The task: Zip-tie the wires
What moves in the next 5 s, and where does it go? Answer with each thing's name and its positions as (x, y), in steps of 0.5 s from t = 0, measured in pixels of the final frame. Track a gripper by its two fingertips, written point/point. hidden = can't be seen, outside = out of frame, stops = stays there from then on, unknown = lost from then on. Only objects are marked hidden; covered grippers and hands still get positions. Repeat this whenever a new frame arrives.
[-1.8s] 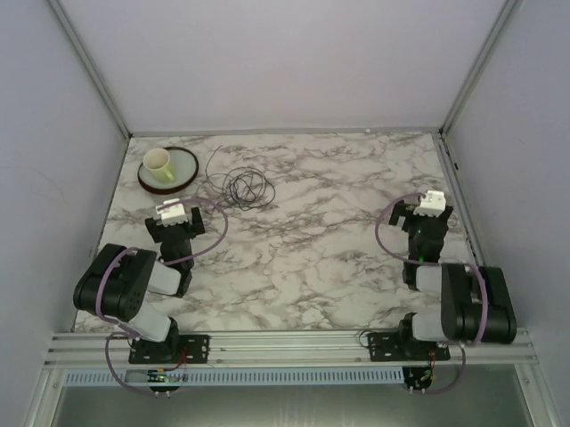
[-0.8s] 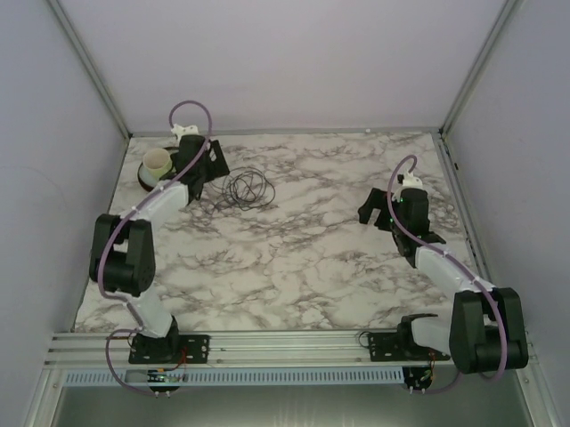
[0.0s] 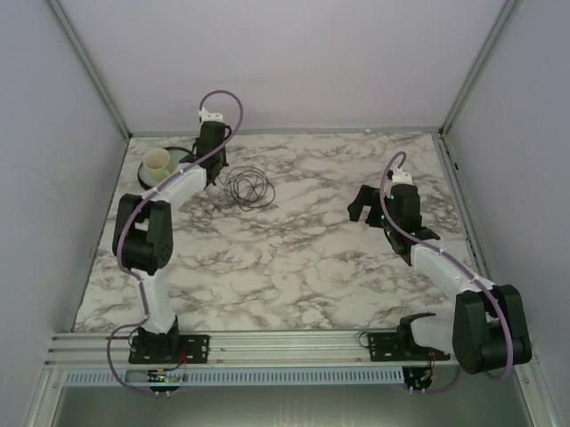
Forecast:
gray wire: (235, 181) (231, 152) (224, 128) (216, 124) (202, 120) (188, 124) (181, 126) (181, 126) (186, 121) (205, 125) (249, 173)
black wire: (248, 188) (252, 186) (255, 191) (252, 199) stops
looped dark wire: (247, 189) (244, 192) (244, 198) (244, 203) (244, 205) (242, 205) (240, 204) (242, 204) (244, 207) stops
thin purple wire: (242, 189) (246, 189) (249, 195) (248, 202) stops
robot's left gripper: (214, 157)/(215, 157) (204, 73)/(205, 73) (200, 57)/(200, 57) (196, 55)/(197, 55) (173, 48)/(174, 48) (141, 51)/(141, 51) (143, 54)/(143, 54) (143, 54)/(144, 54) (142, 56)/(142, 56) (148, 74)/(149, 74) (173, 150)/(173, 150)
robot's right gripper: (348, 207)/(376, 210) (330, 204)/(357, 205) (290, 169)/(311, 157) (230, 182)/(243, 166) (221, 192)/(225, 188) (220, 171)/(229, 159) (239, 214)/(250, 188) (219, 227)/(224, 198) (212, 203)/(212, 202) (224, 165)/(224, 165) (326, 195)/(326, 195)

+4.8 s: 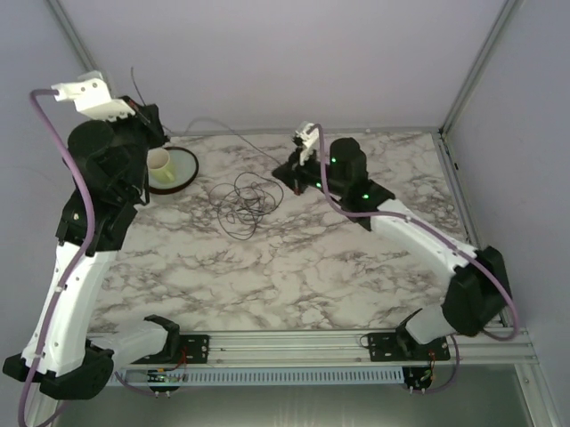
gray wire: (218, 133) (278, 213) (284, 240) (288, 249) (293, 252) (276, 246) stops
black wire: (253, 197) (253, 197) (253, 197) (253, 197) (253, 197) (253, 197) (253, 197) (253, 197) (253, 197) (251, 197) (245, 163)
thin purple wire: (248, 204) (248, 204) (248, 204) (248, 204) (248, 204) (248, 204) (248, 204) (248, 204) (248, 204) (248, 204) (249, 183)
robot's left gripper: (154, 105)/(155, 104) (184, 202)/(184, 202) (205, 249)/(206, 248) (210, 258)/(210, 257) (206, 261)/(206, 261) (199, 262)/(205, 255) (182, 250)/(200, 234) (227, 179)/(247, 176) (243, 198)/(256, 199) (251, 206)/(251, 206) (241, 138)/(241, 138)
robot's right gripper: (273, 171)/(274, 171) (371, 218)/(372, 218) (377, 235)/(378, 234) (376, 247)/(377, 247) (379, 238)/(389, 236) (370, 239)/(389, 233) (363, 203)/(392, 199) (358, 200)/(388, 196) (358, 201)/(388, 197) (357, 201)/(387, 197) (343, 190)/(371, 186)

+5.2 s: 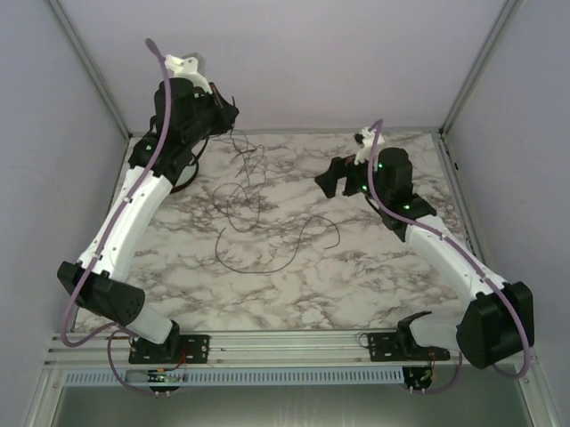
black wire: (241, 142) (249, 135) (250, 139) (237, 123) (211, 111) (210, 110) (224, 115) (239, 117) (251, 116) (252, 109) (249, 106)
looped dark wire: (239, 205) (255, 206) stops
thin purple wire: (250, 171) (261, 175) (261, 176) (257, 169) (247, 148) (243, 148) (244, 157) (252, 155) (259, 157) (261, 153) (258, 151)
robot's left gripper: (236, 109)/(237, 109) (240, 104)/(240, 104) (245, 110)/(245, 110) (225, 89)/(226, 89) (191, 59)/(191, 59) (197, 67)/(197, 67) (213, 77)/(213, 77) (228, 80)/(229, 80) (242, 79)/(243, 79) (242, 65)/(242, 65) (238, 62)/(238, 62)
robot's right gripper: (315, 178)/(339, 170) (252, 156)/(268, 134) (233, 155)/(247, 131) (235, 168)/(246, 153) (255, 167)/(265, 160) (263, 180)/(281, 163) (266, 188)/(280, 163) (252, 169)/(266, 145) (240, 170)/(253, 147) (238, 175)/(249, 155) (243, 183)/(254, 164)

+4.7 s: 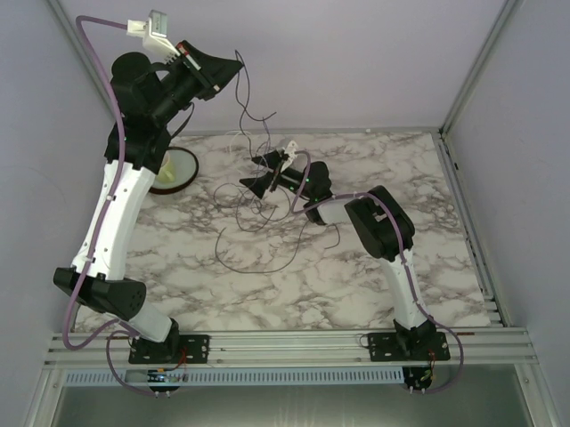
black wire: (250, 106) (248, 107) (247, 108) (250, 112) (251, 114) (251, 111) (238, 99) (186, 89) (171, 82) (117, 48) (147, 77)
thin purple wire: (260, 151) (257, 150) (255, 150) (257, 153) (260, 154) (259, 146) (261, 133) (273, 163) (271, 173) (268, 171) (267, 171)
robot's left gripper: (239, 62)/(240, 62) (236, 62)/(237, 62) (237, 65)/(237, 65) (239, 69)/(240, 69) (241, 73)/(241, 73) (240, 69)/(240, 69) (223, 61)/(224, 61) (152, 42)/(152, 42) (135, 31)/(136, 31) (63, 22)/(63, 22) (140, 54)/(141, 53)
robot's right gripper: (240, 179)/(251, 160) (248, 182)/(260, 165) (253, 177)/(265, 158) (253, 174)/(264, 155) (256, 169)/(266, 154) (258, 164)/(268, 153) (265, 165)/(266, 165) (280, 171)/(280, 171) (285, 173)/(285, 173) (288, 180)/(289, 180) (265, 162)/(283, 153)

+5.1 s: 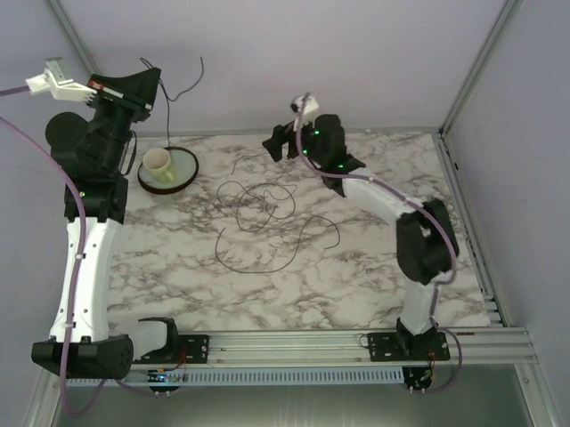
black wire: (172, 96) (228, 135) (249, 139) (252, 140) (250, 140) (251, 143) (269, 154) (286, 168) (287, 181) (286, 185) (289, 186)
robot's left gripper: (155, 68)/(155, 67) (212, 102)/(212, 102) (236, 109)/(236, 109) (239, 110)/(239, 110) (238, 110)/(238, 110) (238, 110)/(238, 110) (242, 130)/(244, 127) (235, 126)/(250, 119) (283, 123)/(292, 124) (306, 120)/(311, 120) (310, 116)/(311, 116)
robot's right gripper: (264, 143)/(284, 132) (274, 148)/(287, 138) (274, 126)/(280, 119) (272, 117)/(275, 114) (280, 134)/(287, 130) (272, 118)/(277, 117) (289, 108)/(289, 108) (315, 109)/(315, 108) (303, 127)/(303, 127) (299, 131)/(299, 131) (300, 133)/(300, 133)

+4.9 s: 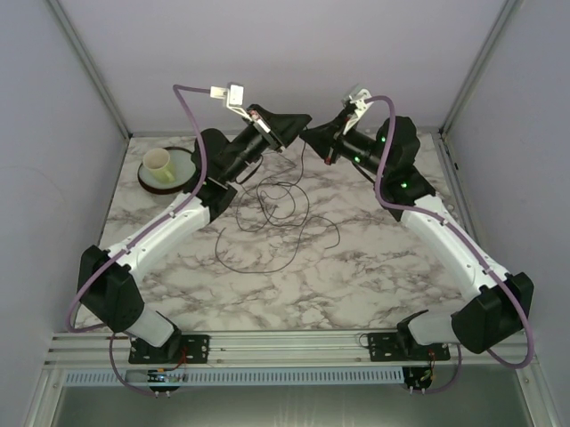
black wire: (288, 187) (292, 181) (291, 171) (291, 169) (320, 153) (317, 210) (289, 239) (285, 251) (286, 258) (288, 257) (289, 254)
robot's left gripper: (310, 116)/(311, 116) (309, 90)/(309, 90) (308, 90)/(308, 90) (292, 86)/(293, 86) (256, 104)/(257, 104) (268, 176)/(268, 176) (210, 212)/(210, 211) (199, 229)/(200, 229) (201, 236)/(202, 235) (211, 238)/(211, 237) (205, 243)/(209, 240)
robot's right gripper: (300, 133)/(300, 133) (297, 162)/(317, 141) (294, 191)/(315, 176) (307, 188)/(307, 188) (356, 133)/(356, 133) (359, 187)/(359, 187) (316, 227)/(320, 225) (300, 236)/(307, 233) (295, 251)/(310, 240) (299, 254)/(316, 240) (306, 228)/(328, 216)

